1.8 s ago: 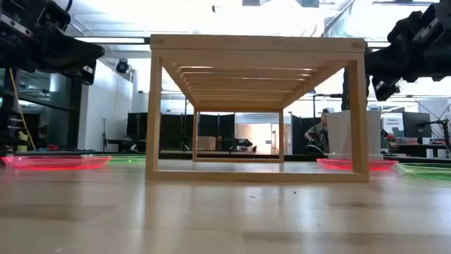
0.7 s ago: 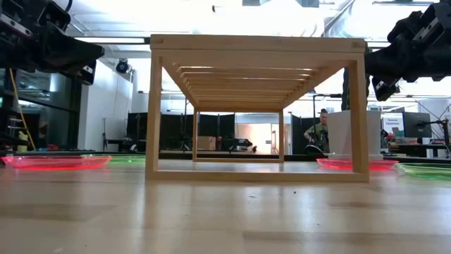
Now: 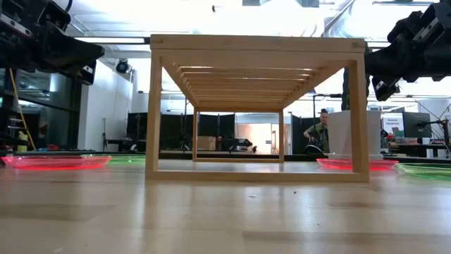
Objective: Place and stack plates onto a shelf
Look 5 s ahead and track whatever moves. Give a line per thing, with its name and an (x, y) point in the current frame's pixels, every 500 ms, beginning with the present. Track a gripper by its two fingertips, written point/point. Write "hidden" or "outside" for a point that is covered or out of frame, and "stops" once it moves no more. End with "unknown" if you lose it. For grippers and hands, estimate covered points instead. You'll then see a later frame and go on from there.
robot's right gripper: (352, 64)/(351, 64) (351, 64)/(351, 64) (352, 64)/(351, 64) (351, 64)/(351, 64) (352, 64)/(351, 64) (351, 64)/(351, 64) (351, 64)/(351, 64) (351, 64)/(351, 64) (351, 64)/(351, 64) (351, 48)/(351, 48) (337, 54)/(337, 56)

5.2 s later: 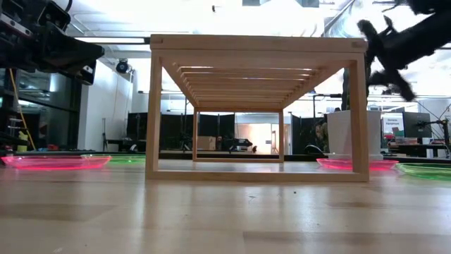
pink translucent plate: (357, 164) (357, 164) (357, 164) (356, 164) (353, 164) (352, 164) (352, 164) (352, 164) (351, 164) (344, 164) (333, 164)
robot's right gripper: (341, 86)/(346, 93) (382, 143)/(404, 144) (385, 166)/(408, 170) (393, 167)/(395, 167) (383, 125)/(383, 125) (382, 136)/(382, 136) (387, 148)/(393, 149) (371, 152)/(393, 157) (372, 165)/(385, 167) (374, 157)/(374, 157) (364, 128)/(364, 128)

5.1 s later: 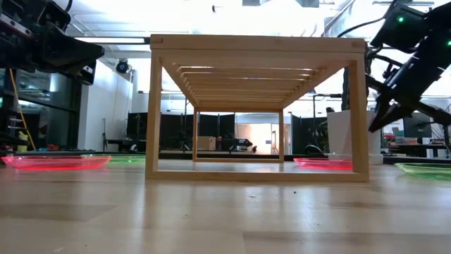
pink translucent plate: (330, 164) (330, 163) (330, 162) (332, 157) (340, 139) (349, 120) (357, 72) (365, 25) (314, 18) hidden hidden
robot's right gripper: (370, 130)/(370, 130) (363, 141)/(374, 146) (354, 161)/(370, 167) (366, 167)/(367, 168) (361, 136)/(361, 136) (382, 114)/(382, 114) (394, 84)/(394, 84) (428, 43)/(428, 43) (301, 38)/(301, 38) (263, 84)/(263, 84) (267, 90)/(267, 90)

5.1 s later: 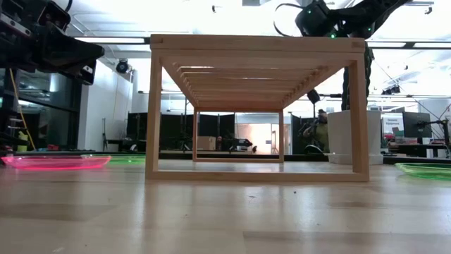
robot's left gripper: (102, 53)/(102, 53) (102, 53)/(102, 53) (102, 53)/(102, 53) (102, 53)/(102, 53) (102, 49)/(102, 49) outside (115, 68)/(120, 61) (110, 132)/(120, 130) (126, 150)/(136, 151) (123, 161)/(131, 164) (132, 145)/(132, 145)
robot's right gripper: (267, 91)/(267, 91) (267, 93)/(267, 93) (265, 88)/(269, 94) (300, 67)/(307, 74) (313, 22)/(315, 34) (313, 21)/(316, 32) (309, 21)/(313, 32) (310, 22)/(313, 33) stops

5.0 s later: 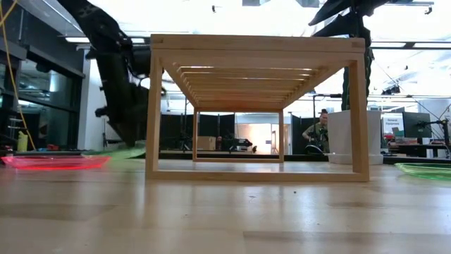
green translucent plate: (117, 152) (130, 109) (180, 68) (230, 27) (250, 27) (254, 35) hidden hidden hidden hidden hidden
robot's left gripper: (132, 145)/(132, 145) (139, 85)/(139, 85) (175, 20)/(175, 20) outside (235, 14)/(235, 14) (231, 36)/(231, 36) (232, 38)/(232, 38) (236, 38)/(235, 38) (236, 38)/(235, 37) outside outside
robot's right gripper: (310, 25)/(314, 36) (311, 27)/(314, 37) (311, 28)/(314, 38) (312, 34)/(317, 41) (305, 20)/(309, 30) (300, 5)/(304, 16) (300, 2)/(303, 13) (300, 1)/(302, 13) (300, 0)/(302, 12) outside outside

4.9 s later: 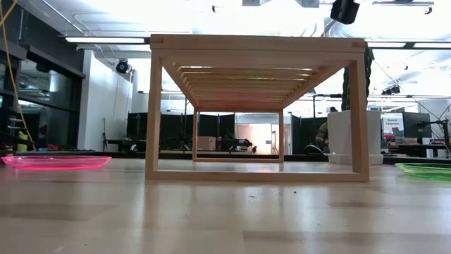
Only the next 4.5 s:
pink translucent plate: (56, 162) (56, 162) (56, 162) (56, 162) (56, 162) (56, 162) (56, 162) (56, 162) (57, 162) (66, 140)
robot's left gripper: outside outside outside outside outside outside (61, 126)/(64, 124) (50, 152)/(51, 157) (48, 163)/(48, 170) (56, 148)/(56, 148)

